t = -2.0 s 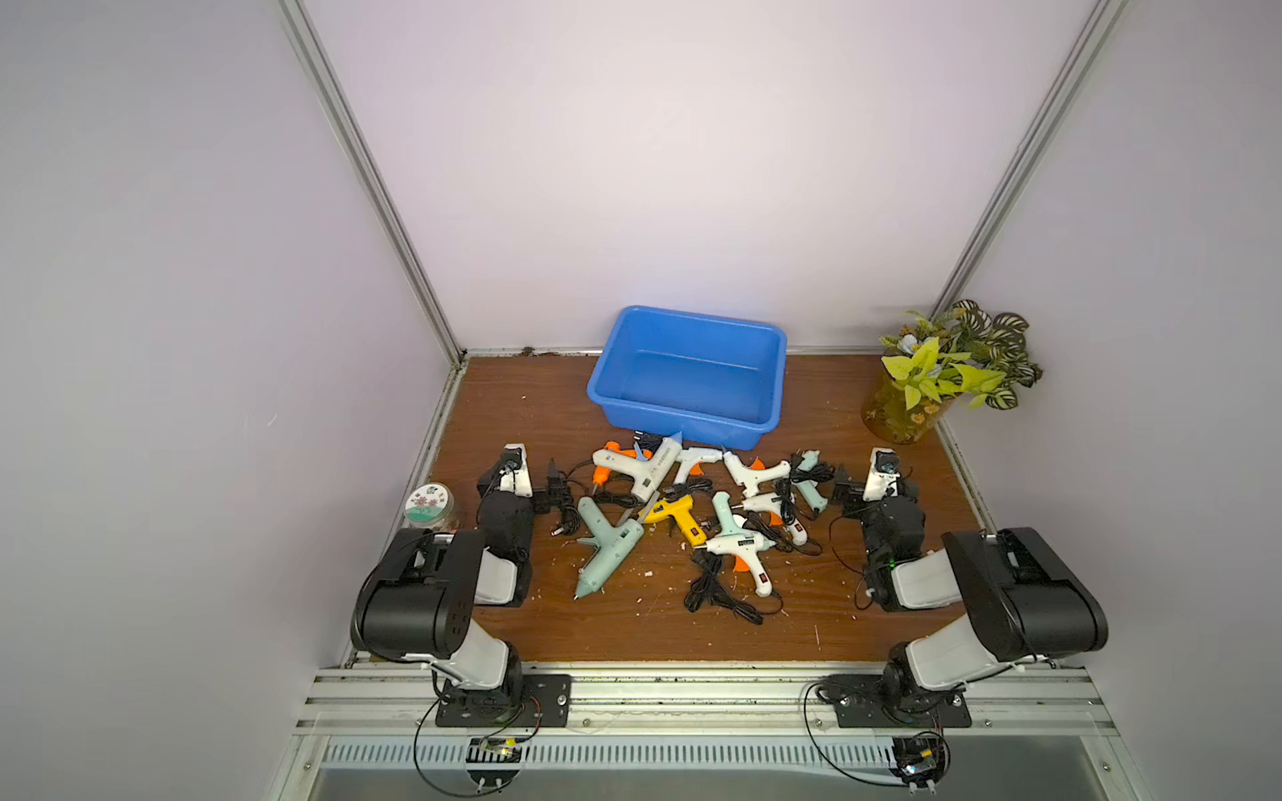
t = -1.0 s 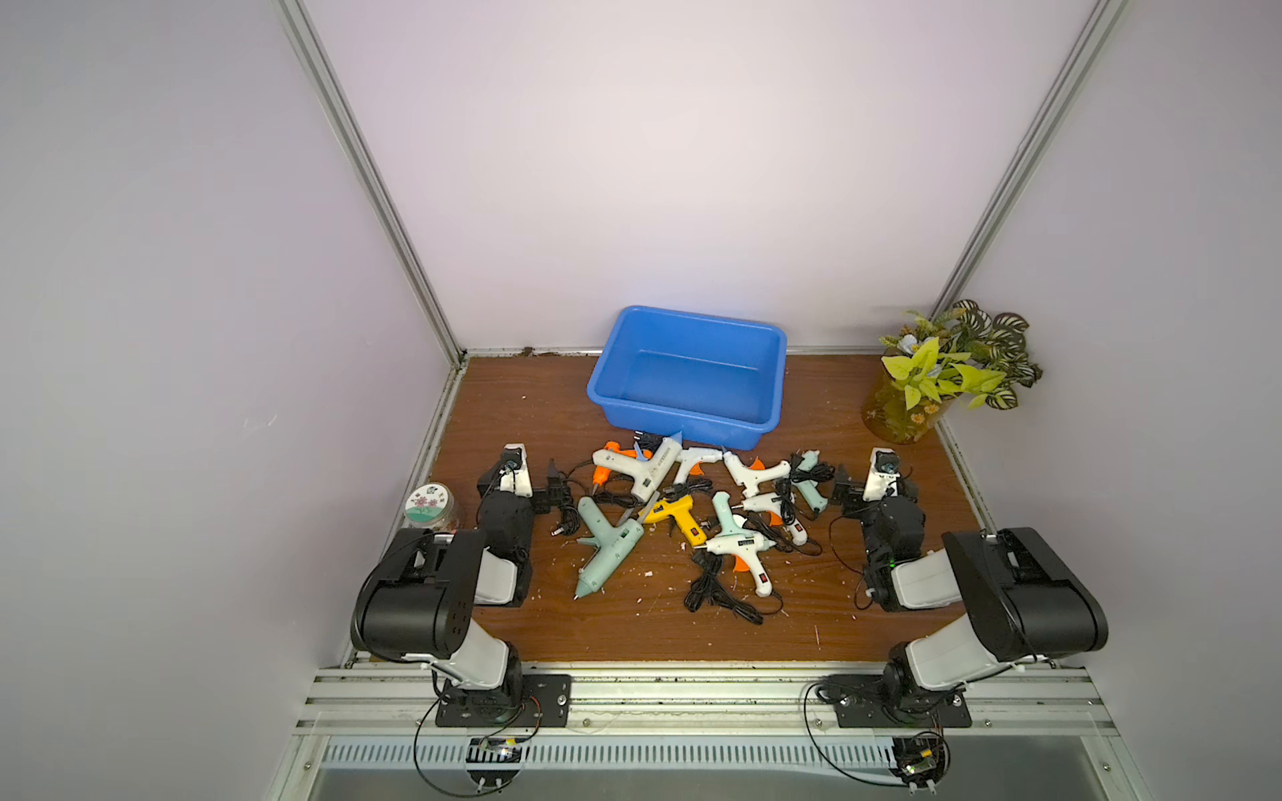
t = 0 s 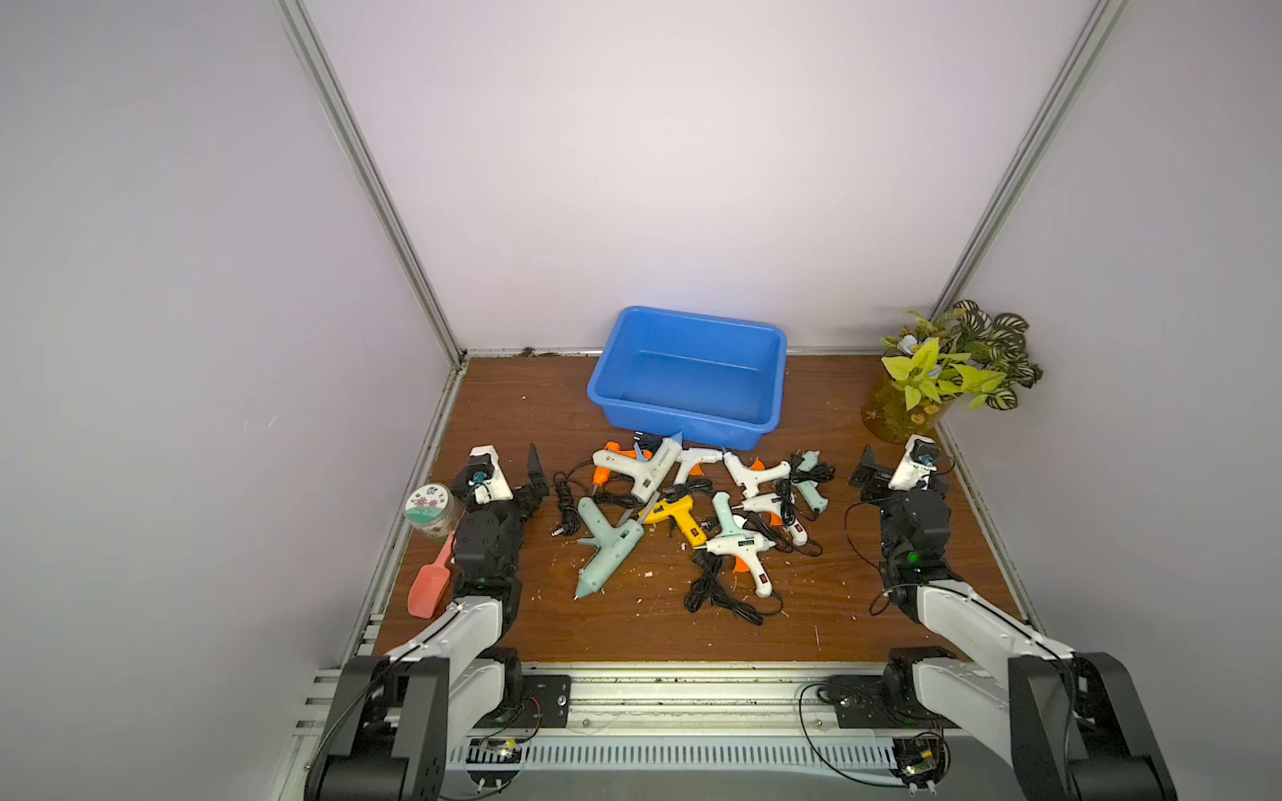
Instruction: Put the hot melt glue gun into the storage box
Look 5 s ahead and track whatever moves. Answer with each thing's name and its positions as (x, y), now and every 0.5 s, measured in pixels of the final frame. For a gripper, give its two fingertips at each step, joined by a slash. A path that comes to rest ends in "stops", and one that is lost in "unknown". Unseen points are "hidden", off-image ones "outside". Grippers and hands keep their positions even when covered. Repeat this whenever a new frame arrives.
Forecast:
large mint green glue gun: (607, 547) (607, 547) (607, 547) (607, 547) (607, 547) (606, 545) (606, 536) (615, 491) (630, 467) stops
robot's left gripper: (481, 453)/(534, 446) (503, 463)/(550, 455) (575, 507)/(619, 508) (587, 531)/(633, 537) (588, 542)/(629, 546) (592, 554)/(631, 559) (610, 548)/(629, 551) (615, 505)/(635, 509) (630, 488)/(649, 497) (634, 483)/(653, 492) (628, 477)/(653, 488)
robot's right gripper: (866, 445)/(918, 460) (828, 467)/(877, 479) (813, 474)/(861, 486) (824, 467)/(873, 483) (828, 464)/(876, 481) (827, 464)/(875, 482) (822, 460)/(869, 478) (764, 460)/(800, 463) (680, 460)/(700, 442) (639, 457)/(652, 445) (631, 456)/(637, 451)

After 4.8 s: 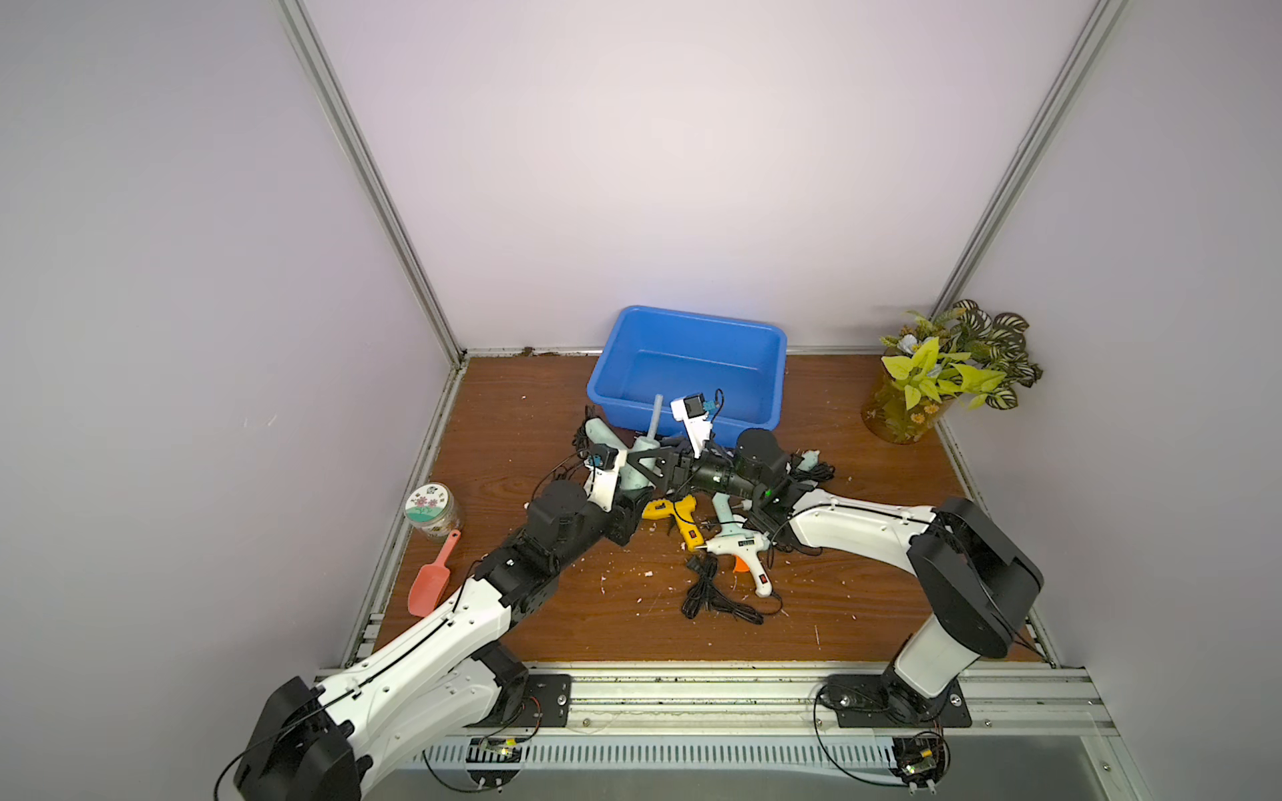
large mint green glue gun: (631, 461) (627, 455) (646, 384) (673, 343) (675, 354) (677, 371) (695, 382) (713, 388) stops
robot's left gripper: (634, 480)/(653, 489) (596, 460)/(643, 480) (533, 471)/(584, 474) (533, 481)/(584, 480) (536, 483)/(587, 482) (537, 487)/(589, 482) (539, 491)/(590, 485) (548, 493)/(600, 490) (570, 494)/(619, 494) (563, 480)/(601, 458) (587, 478)/(608, 450)
robot's right gripper: (632, 459)/(640, 453) (628, 446)/(635, 441) (632, 348)/(640, 342) (674, 324)/(686, 323) (666, 333)/(679, 330) (671, 359)/(684, 359) (690, 362)/(706, 365) (715, 377)/(744, 382) (749, 379)/(790, 385) (767, 398)/(811, 402) (770, 398)/(814, 402)

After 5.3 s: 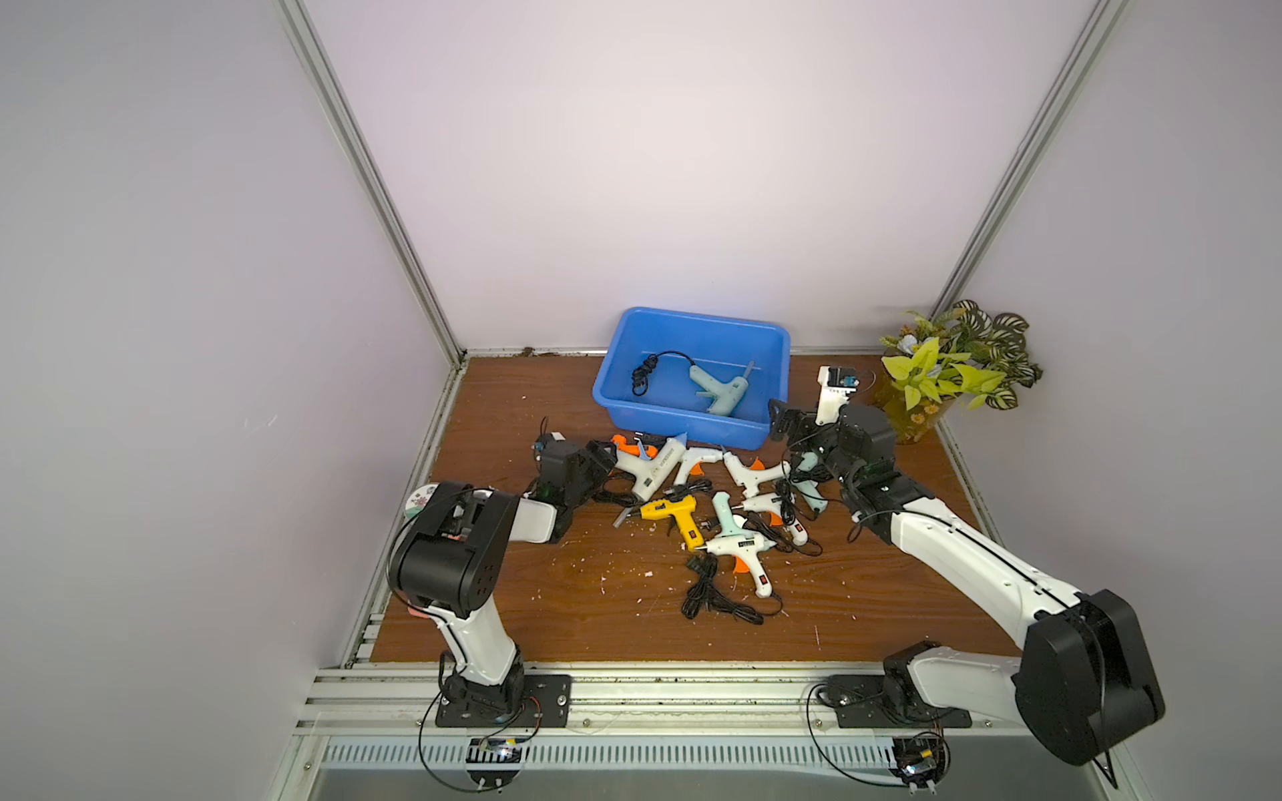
large off-white glue gun: (649, 467) (654, 467) (655, 467) (649, 467) (643, 467) (642, 466) (645, 463) (651, 457) (655, 465) (667, 449) (677, 328)
robot's left gripper: (600, 470)/(616, 446) (607, 454)/(618, 437) (603, 450)/(618, 431) (613, 441)/(619, 432) (606, 430)/(608, 429) (608, 433)/(609, 432) (638, 410)/(639, 410) (643, 409)/(645, 409) (643, 411)/(647, 411) (611, 401)/(640, 411) (569, 414)/(609, 421)
robot's right gripper: (770, 401)/(813, 404) (767, 403)/(808, 406) (766, 401)/(807, 405) (766, 405)/(807, 408) (758, 417)/(793, 418) (705, 459)/(730, 453) (655, 455)/(674, 432) (640, 441)/(651, 420) (641, 439)/(645, 431) (655, 413)/(662, 407) (678, 289)/(688, 284)

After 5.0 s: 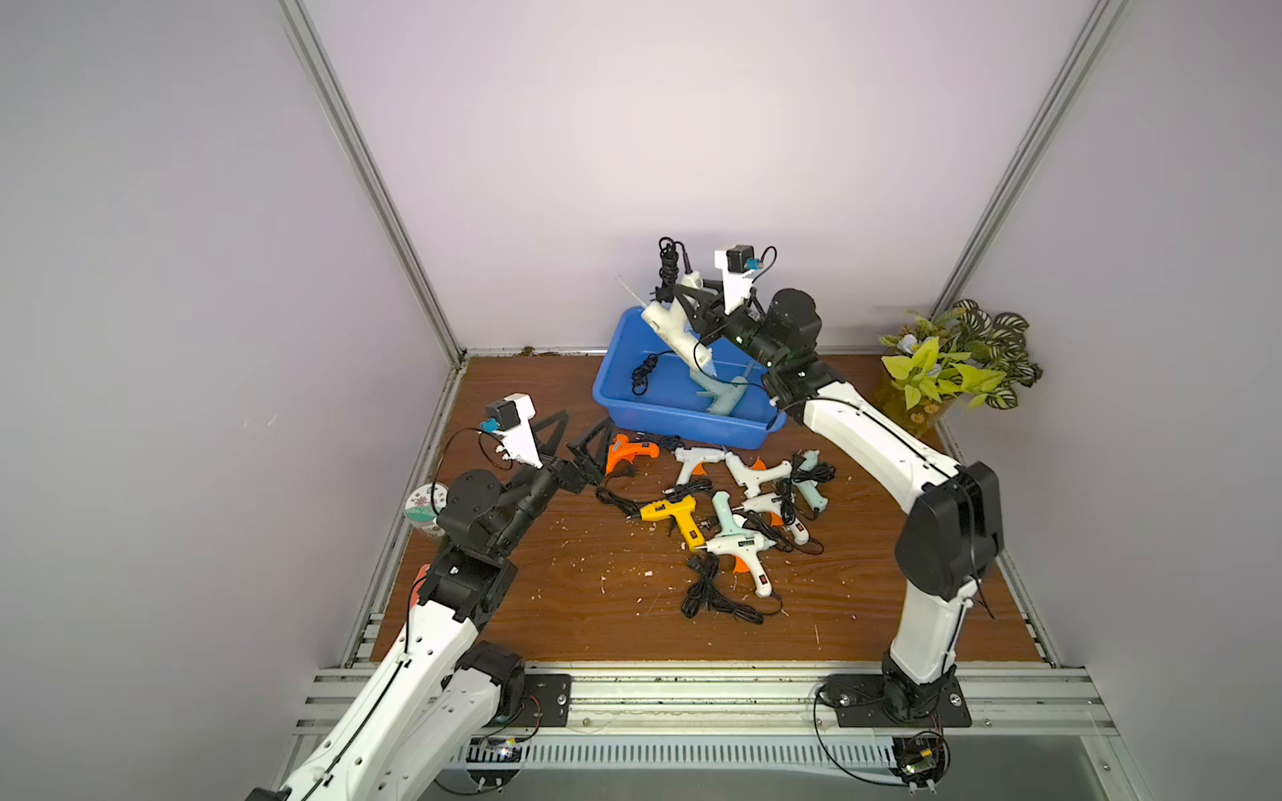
large off-white glue gun: (677, 328) (677, 344) (671, 375) (668, 385) (673, 387) stops
robot's left gripper: (569, 414)/(609, 421) (565, 421)/(607, 424) (566, 424)/(608, 425) (566, 428)/(608, 428) (563, 444)/(607, 438) (554, 464)/(599, 454) (563, 484)/(605, 479) (582, 455)/(613, 457) (593, 464)/(620, 467) (600, 462)/(613, 462) (587, 484)/(599, 483)
robot's right gripper: (678, 289)/(688, 284) (665, 310)/(674, 307) (661, 357)/(669, 356) (664, 346)/(672, 347) (676, 352)/(694, 355) (691, 351)/(719, 355) (727, 367)/(766, 373) (768, 382)/(811, 390) stops

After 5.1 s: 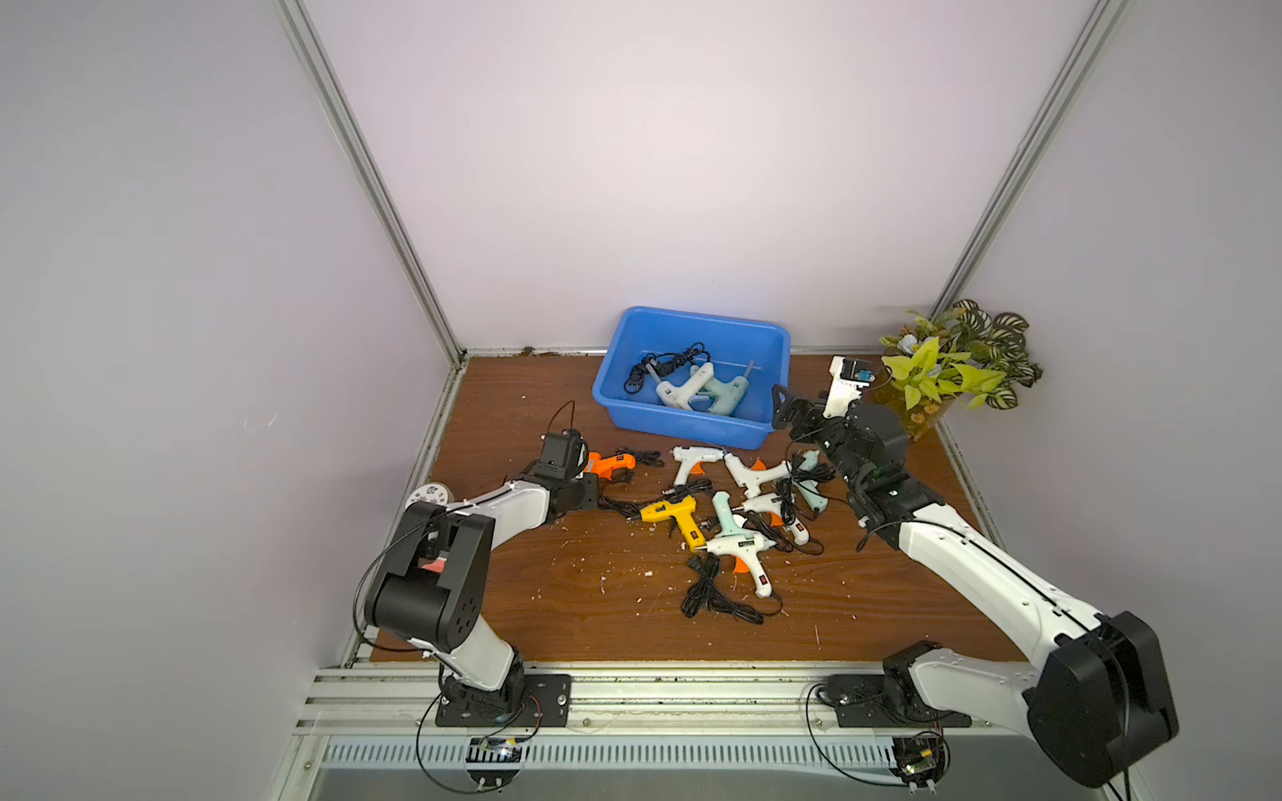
orange glue gun: (605, 467) (588, 450) (602, 435) (611, 430) (623, 423) (627, 420) (649, 399) (685, 363) (721, 326) (717, 341) (714, 370)
robot's left gripper: (582, 489)/(594, 488) (568, 477)/(580, 475) (578, 456)/(592, 458) (582, 442)/(595, 447) (600, 433)/(612, 441) (604, 429)/(616, 437) (602, 429)/(614, 437) (563, 414)/(613, 430) (543, 435)/(591, 432) (549, 460)/(594, 450) (545, 466)/(590, 455)
robot's right gripper: (773, 387)/(815, 393) (729, 410)/(762, 407) (666, 432)/(679, 421) (664, 426)/(683, 411) (654, 418)/(670, 402) (633, 438)/(645, 429) (635, 435)/(640, 432) (646, 423)/(652, 420) (719, 340)/(727, 341) (712, 359)/(720, 361) (715, 368)/(723, 371)

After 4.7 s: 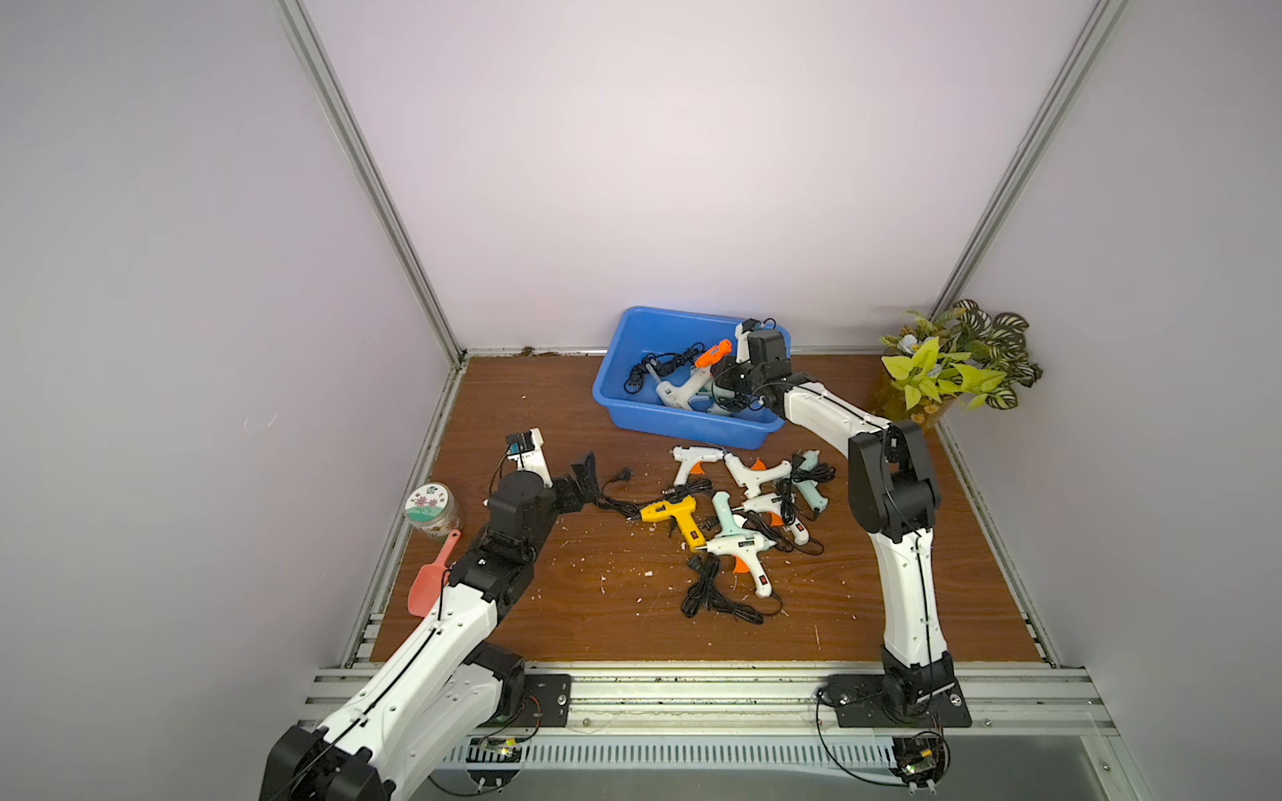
orange glue gun: (715, 358) (713, 378) (718, 393) stops
white glue gun with orange trigger and red switch: (745, 557) (745, 557) (745, 557) (745, 557) (745, 557) (745, 557) (745, 557) (745, 558) (749, 547) (742, 493) (727, 400)
robot's left gripper: (547, 465)/(592, 455) (545, 470)/(590, 459) (551, 475)/(594, 464) (564, 483)/(604, 472) (575, 503)/(611, 490) stops
robot's right gripper: (713, 367)/(721, 369) (714, 373)/(729, 378) (725, 366)/(752, 373) (752, 402)/(794, 407) (751, 507)/(797, 504) (752, 575)/(788, 568) (751, 586)/(776, 579) (749, 581)/(764, 577) (756, 568)/(767, 565) (749, 528)/(761, 525) (728, 425)/(741, 422)

